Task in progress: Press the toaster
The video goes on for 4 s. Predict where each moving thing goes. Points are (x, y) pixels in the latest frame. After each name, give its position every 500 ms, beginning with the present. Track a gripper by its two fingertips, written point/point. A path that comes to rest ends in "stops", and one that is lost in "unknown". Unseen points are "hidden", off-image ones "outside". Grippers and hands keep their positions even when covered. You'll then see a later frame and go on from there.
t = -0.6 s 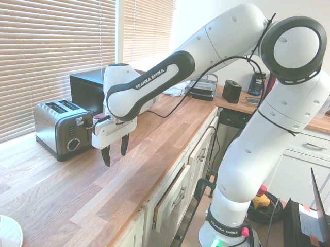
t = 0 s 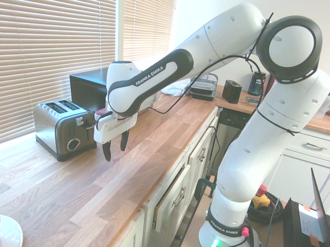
robot gripper: (109, 161)/(123, 150) (89, 144)/(106, 134) (73, 131)/(92, 122) (69, 132)/(88, 124) (74, 128)/(86, 123) (80, 124)/(85, 122) (87, 124)/(89, 123) (89, 124)/(92, 124) (91, 126)/(93, 125)

